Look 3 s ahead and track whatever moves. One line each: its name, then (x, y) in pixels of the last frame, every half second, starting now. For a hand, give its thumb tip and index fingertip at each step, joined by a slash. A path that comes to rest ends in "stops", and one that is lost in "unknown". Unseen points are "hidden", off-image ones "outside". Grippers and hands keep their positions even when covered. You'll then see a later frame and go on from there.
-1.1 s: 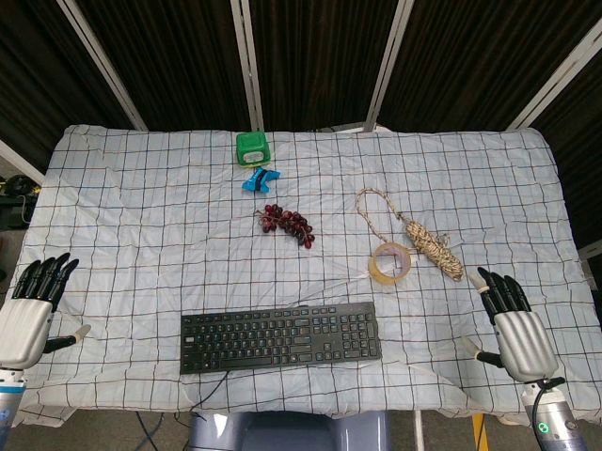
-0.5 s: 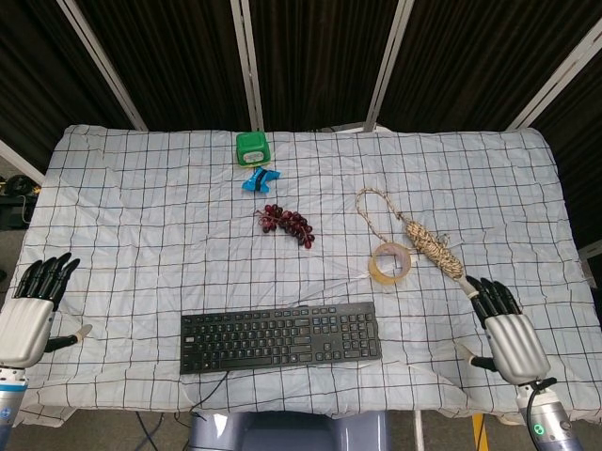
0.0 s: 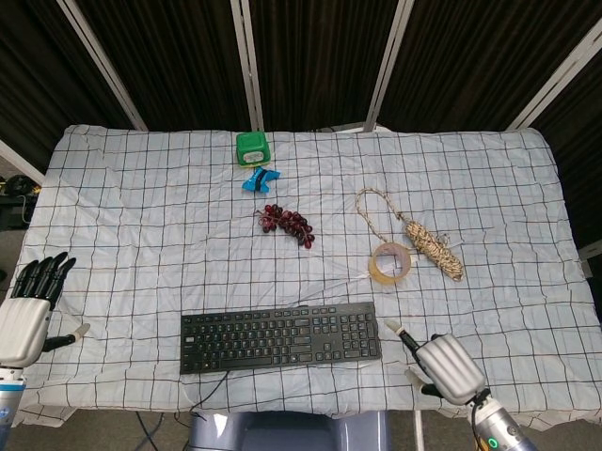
right robot hand: (407, 372)/(387, 321) (388, 390)/(363, 352) (386, 389)/(361, 354) (390, 378)/(371, 348) (392, 382)/(375, 347) (394, 369)/(381, 334) (423, 350)/(415, 303)

